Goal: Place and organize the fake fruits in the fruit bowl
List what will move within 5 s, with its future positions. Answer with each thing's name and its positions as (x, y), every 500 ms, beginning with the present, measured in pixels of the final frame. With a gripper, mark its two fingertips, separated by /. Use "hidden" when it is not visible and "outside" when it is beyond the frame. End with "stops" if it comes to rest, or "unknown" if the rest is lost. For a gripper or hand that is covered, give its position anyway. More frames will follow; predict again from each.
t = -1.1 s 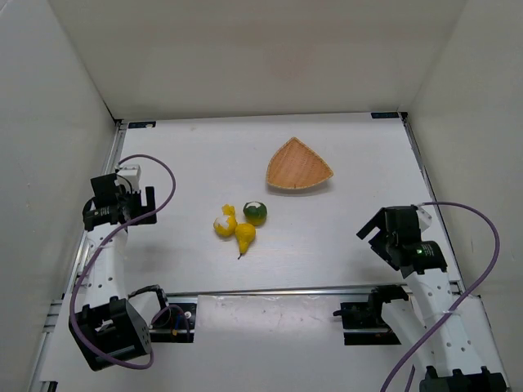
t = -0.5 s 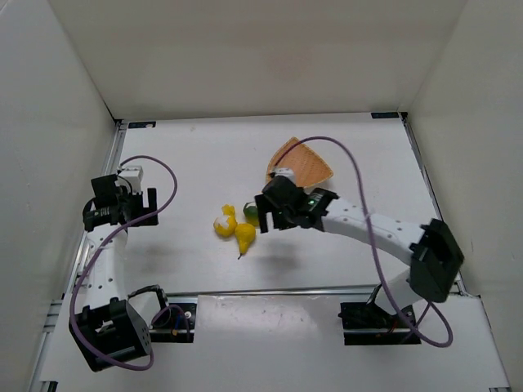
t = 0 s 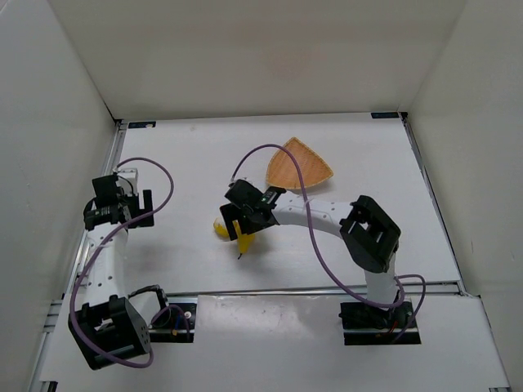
yellow pear: (244, 237) (248, 241) (301, 188) (302, 164) (286, 160) (296, 165) stops
partly peeled yellow lemon: (225, 223) (225, 223) (225, 223) (228, 221) (225, 223) hidden hidden (280, 167) hidden (280, 167) (280, 167)
green citrus with white patch: hidden hidden (255, 213) (255, 213) (255, 213) (255, 213) (255, 213) (255, 213) (255, 213) (253, 212) (262, 199)
robot's left gripper: (120, 221)/(149, 219) (157, 216)/(182, 225) (205, 214)/(223, 232) (212, 222)/(228, 239) (217, 219)/(229, 232) (245, 146)/(259, 158) (272, 162)/(285, 176) (266, 143)/(284, 161) (165, 151)/(192, 160) (147, 192)/(175, 197) (147, 192)/(175, 196)
robot's right gripper: (233, 236)/(257, 227) (239, 240)/(255, 234) (295, 181)/(313, 184) (295, 159)/(318, 163) (304, 159)/(330, 165) (329, 196)/(354, 209) (343, 195)/(368, 210) (328, 202)/(356, 210) (265, 207)/(290, 203) (241, 214)/(265, 207) (246, 208)/(262, 204)

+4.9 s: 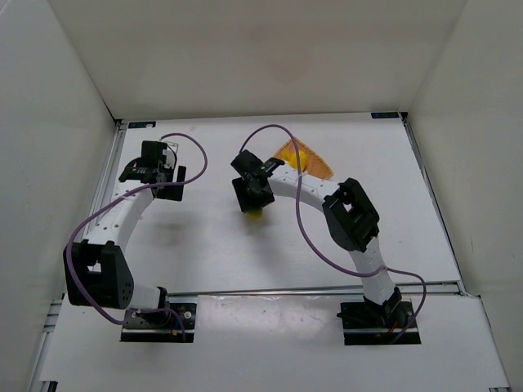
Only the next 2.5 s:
green citrus with white patch: (253, 207) (289, 174) (303, 172) (310, 171) stops
robot's left gripper: (147, 192)/(175, 196) (147, 192)/(175, 196) (139, 191)/(167, 195) (129, 191)/(158, 192) (125, 194)/(155, 193) (125, 198)/(155, 197)
robot's right gripper: (245, 210)/(261, 206) (283, 170)/(301, 170) (306, 166)/(332, 167) (384, 173)/(413, 188) (380, 214)/(405, 233) (380, 214)/(405, 233)

